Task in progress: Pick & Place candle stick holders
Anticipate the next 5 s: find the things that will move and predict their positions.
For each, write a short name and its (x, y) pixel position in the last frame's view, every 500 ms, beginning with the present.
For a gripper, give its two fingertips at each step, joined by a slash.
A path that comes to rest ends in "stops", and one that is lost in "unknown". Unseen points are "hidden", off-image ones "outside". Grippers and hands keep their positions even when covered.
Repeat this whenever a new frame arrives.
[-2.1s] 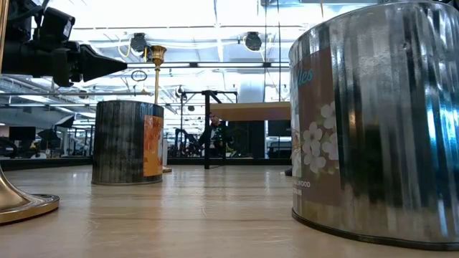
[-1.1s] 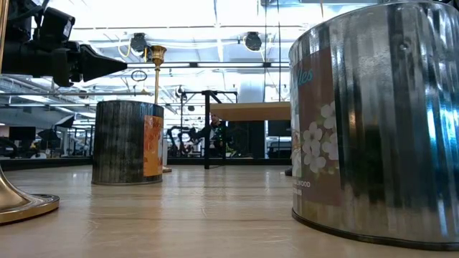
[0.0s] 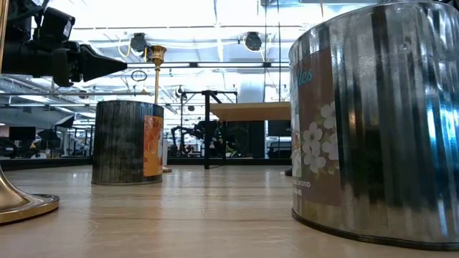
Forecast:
short gold candlestick holder: (157, 109) (157, 109) (157, 109) (157, 109) (157, 109) (157, 109) (161, 100) (177, 62) (207, 27) (229, 40) (231, 54)
robot's left gripper: (127, 65)/(127, 66) (127, 59)/(127, 59) (127, 57)/(127, 57) (125, 54)/(124, 53) (142, 62)/(139, 52) (161, 80)/(162, 71) (166, 77)/(167, 75) (183, 22)/(183, 20) outside (241, 14)/(242, 14) (239, 38)/(239, 38)
robot's right gripper: (362, 73)/(362, 73) (362, 73)/(362, 73) (362, 69)/(362, 69) (363, 41)/(362, 41) (356, 35)/(355, 42) (351, 44)/(350, 50) stops

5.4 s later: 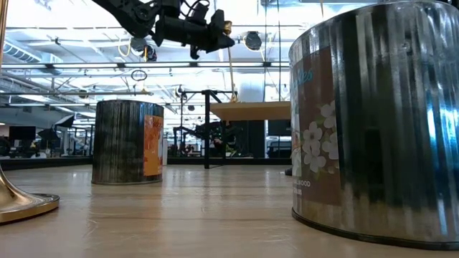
short gold candlestick holder: (232, 66) (228, 70) stops
robot's left gripper: (233, 42)/(233, 42) (228, 44)/(228, 43) (231, 55)/(233, 55) (234, 58)/(236, 57) (236, 57)/(238, 55) (232, 58)/(239, 54) (218, 41)/(224, 35) (197, 18)/(199, 10) (153, 29)/(145, 15) (150, 58)/(137, 45) (151, 52)/(136, 38)
robot's right gripper: (350, 45)/(350, 52) (350, 45)/(350, 52) (350, 45)/(350, 52) (350, 46)/(350, 52) (350, 49)/(349, 56) (354, 35)/(350, 44) (351, 38)/(346, 48) (340, 34)/(334, 44) (310, 30)/(307, 40) (304, 56)/(304, 61) (295, 71)/(297, 78)

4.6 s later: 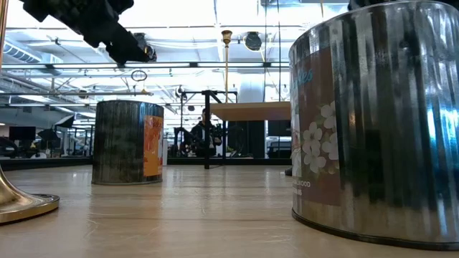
black candlestick holder: (303, 123) (303, 123) (303, 123) (303, 123) (303, 123) (282, 70) (260, 16) (271, 34) (285, 67) (290, 77) (291, 80)
robot's left gripper: (148, 59)/(135, 44) (151, 52)/(136, 39) (150, 53)/(135, 40) (150, 53)/(135, 39) (150, 53)/(135, 39) (150, 53)/(135, 40) (150, 53)/(135, 40) (150, 53)/(135, 40) (150, 53)/(135, 39) (153, 49)/(138, 35) (156, 44)/(141, 31)
robot's right gripper: (301, 68)/(304, 72) (295, 70)/(296, 77) (294, 56)/(294, 64) (297, 74)/(294, 83) (297, 82)/(296, 86) (293, 33)/(291, 41) outside (269, 12)/(273, 15) (280, 49)/(284, 51) (288, 60)/(292, 63) (286, 63)/(291, 66)

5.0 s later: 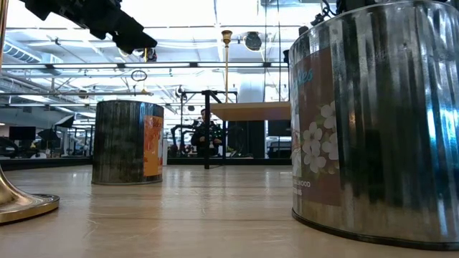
tall gold candlestick holder: (6, 100) (6, 100) (6, 100) (6, 100) (6, 100) (6, 100) (6, 100) (6, 100) (6, 100) (47, 77) (98, 49)
robot's left gripper: (156, 44)/(141, 31) (155, 45)/(141, 30) (152, 42)/(136, 24) (152, 41)/(136, 22) (127, 38)/(95, 19) (84, 42)/(19, 12) (65, 26)/outside outside outside outside outside
robot's right gripper: (286, 63)/(291, 66) (286, 51)/(293, 57) (303, 52)/(313, 53) (295, 69)/(303, 70) (286, 61)/(290, 67) (285, 35)/(283, 45) (285, 32)/(282, 43) (285, 32)/(282, 43) (285, 32)/(282, 43) (285, 32)/(282, 43) (280, 37)/(275, 49)

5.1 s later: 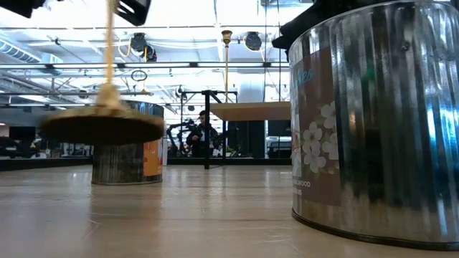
tall gold candlestick holder: (108, 43) (208, 37) (243, 34) (246, 49) (245, 54) (247, 52) (269, 40) (305, 35) (322, 42) (328, 56) (333, 63)
robot's left gripper: outside outside outside (248, 6)/(247, 4) (247, 13)/(246, 9) (247, 15)/(246, 8) (240, 13)/(241, 1) (235, 2)/outside stops
robot's right gripper: (278, 37)/(272, 49) (262, 28)/(253, 44) (237, 33)/(233, 48) (234, 40)/(233, 49) (233, 44)/(233, 45) (235, 38)/(235, 39) (258, 33)/(258, 34) outside (323, 20)/(323, 21) (333, 56)/(334, 56) (339, 66)/(340, 66)

